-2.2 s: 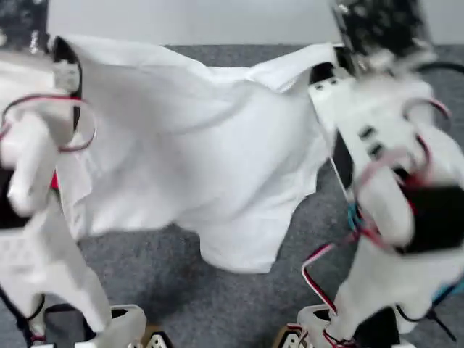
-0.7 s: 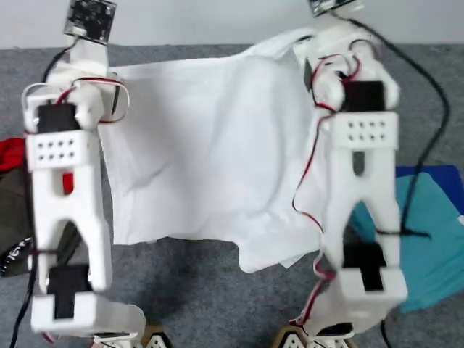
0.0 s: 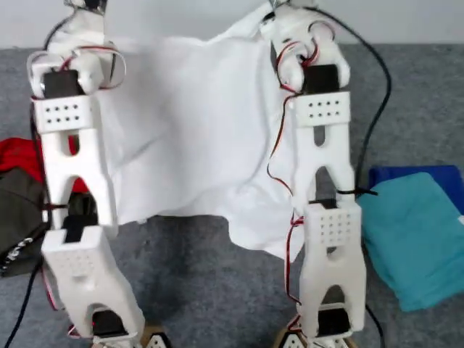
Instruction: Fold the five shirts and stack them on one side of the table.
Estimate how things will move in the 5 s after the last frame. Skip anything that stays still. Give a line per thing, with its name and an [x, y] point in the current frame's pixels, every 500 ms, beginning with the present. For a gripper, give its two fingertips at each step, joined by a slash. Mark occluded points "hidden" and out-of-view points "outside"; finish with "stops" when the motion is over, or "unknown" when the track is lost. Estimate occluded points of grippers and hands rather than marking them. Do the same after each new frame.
white printed T-shirt: [204, 129] [205, 139] [210, 159] [219, 181] [220, 186] stops
left gripper: [109, 42]/[103, 45] [115, 58]/[109, 61] [110, 106]/[104, 107] [122, 148]/[116, 149] [116, 194]/[110, 192] [119, 198]/[109, 195] [130, 208]/[103, 203] [133, 204]/[103, 203] [123, 183]/[92, 189] [121, 192]/[91, 195] [120, 201]/[91, 201]
right gripper: [266, 18]/[272, 16] [274, 52]/[280, 49] [285, 95]/[290, 94] [289, 167]/[295, 167] [291, 206]/[298, 203] [283, 221]/[297, 215] [285, 222]/[303, 211] [312, 236]/[322, 215] [288, 247]/[299, 226] [285, 259]/[294, 235] [281, 271]/[289, 244]

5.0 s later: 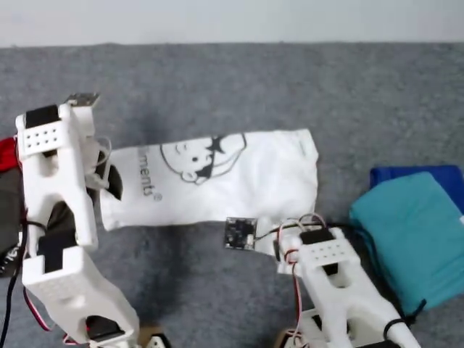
white printed T-shirt: [220, 188] [220, 188] [220, 188] [221, 189] [221, 191] [220, 194] [220, 202] stops
left gripper: [120, 201]/[91, 201] [121, 201]/[91, 201] [125, 207]/[95, 209] [133, 212]/[104, 216] [132, 214]/[113, 217] [128, 215]/[120, 216] [127, 215]/[120, 216] [127, 211]/[116, 213] [121, 193]/[98, 196] [98, 148]/[75, 158] [94, 166]/[73, 175]
right gripper: [281, 271]/[289, 244] [280, 265]/[289, 240] [291, 221]/[310, 203] [292, 204]/[314, 191] [291, 203]/[307, 194] [292, 208]/[300, 202] [295, 232]/[302, 226] [297, 232]/[306, 225] [307, 218]/[323, 205] [302, 185]/[323, 174] [287, 166]/[309, 158]

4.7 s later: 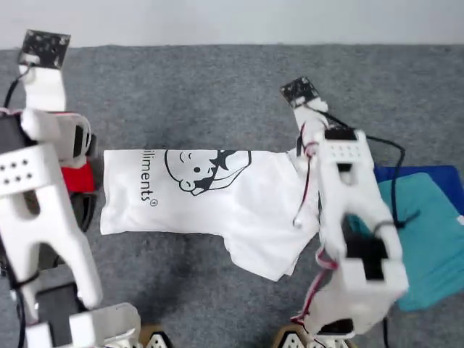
white printed T-shirt: [222, 201] [222, 201] [221, 198] [223, 196] [224, 195] [224, 195] [224, 195] [224, 195] [221, 193] [217, 187] [215, 185]
left gripper: [92, 158]/[70, 167] [96, 171]/[74, 180] [101, 181]/[78, 189] [101, 181]/[78, 189] [101, 181]/[78, 189] [102, 182]/[79, 190] [104, 187]/[81, 194] stops
right gripper: [294, 165]/[317, 158] [283, 166]/[304, 159] [286, 165]/[296, 159] [297, 164]/[306, 159] [301, 181]/[312, 174] [289, 228]/[305, 215] [273, 283]/[287, 260] [273, 277]/[283, 265] [268, 265]/[273, 260] [264, 229]/[270, 225] [261, 210]/[268, 205]

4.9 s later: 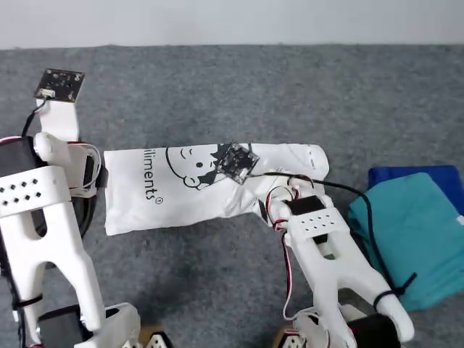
white printed T-shirt: [215, 185] [213, 183] [213, 183] [213, 183] [213, 184] [213, 184] [211, 184] [206, 182] [225, 181] [250, 179] [260, 173]
left gripper: [104, 187]/[81, 194] [105, 188]/[82, 195] [114, 188]/[87, 197] [123, 189]/[92, 199] [129, 191]/[98, 201] [128, 201]/[103, 207] [125, 208]/[108, 211] [111, 200]/[104, 199] [163, 164]/[157, 164] [250, 165]/[244, 164] [287, 188]/[281, 186]
right gripper: [261, 214]/[267, 210] [260, 196]/[271, 188] [266, 194]/[279, 184] [272, 192]/[286, 181] [278, 190]/[294, 177] [288, 187]/[304, 176] [297, 185]/[312, 175] [297, 185]/[312, 175] [297, 185]/[312, 175] [323, 174]/[340, 165] [340, 170]/[357, 162]

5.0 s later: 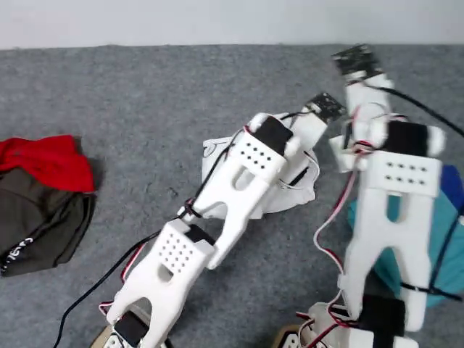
white printed T-shirt: [260, 173] [260, 174] [261, 175] [262, 176] [262, 176] [263, 175] [286, 173] [322, 169] [355, 177] [383, 201] [411, 225]
left gripper: [287, 188]/[281, 186] [265, 164]/[255, 162] [244, 140]/[228, 138] [204, 110]/[184, 110] [162, 87]/[141, 90] [164, 85]/[142, 89] [168, 86]/[146, 89] [174, 87]/[153, 90] [178, 87]/[157, 90] stops
right gripper: [340, 170]/[357, 162] [335, 169]/[354, 162] [331, 169]/[350, 161] [315, 164]/[336, 157] [284, 161]/[309, 155] [281, 165]/[297, 160] [305, 160]/[314, 157] [345, 152]/[353, 151] [368, 146]/[376, 148] outside outside

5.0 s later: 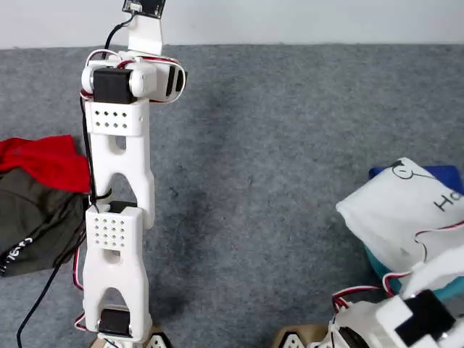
red shirt: [45, 162] [45, 162] [45, 162] [46, 163] [49, 163] [51, 164] [110, 175] [166, 187] [162, 189] [161, 196] [169, 200]
left gripper: [178, 87]/[157, 90] outside outside outside outside [32, 147]/[25, 149] [115, 160]/[108, 160] [191, 170]/[186, 167] [189, 174]/[183, 171] [221, 181]/[210, 178] [242, 133]/[218, 129]
right gripper: outside outside [422, 197]/[437, 202] [421, 199]/[436, 203] [418, 201]/[435, 205] [416, 203]/[434, 207] [415, 204]/[434, 207] [406, 196]/[426, 200] [361, 177]/[384, 179] [317, 167]/[342, 163] [352, 178]/[376, 178]

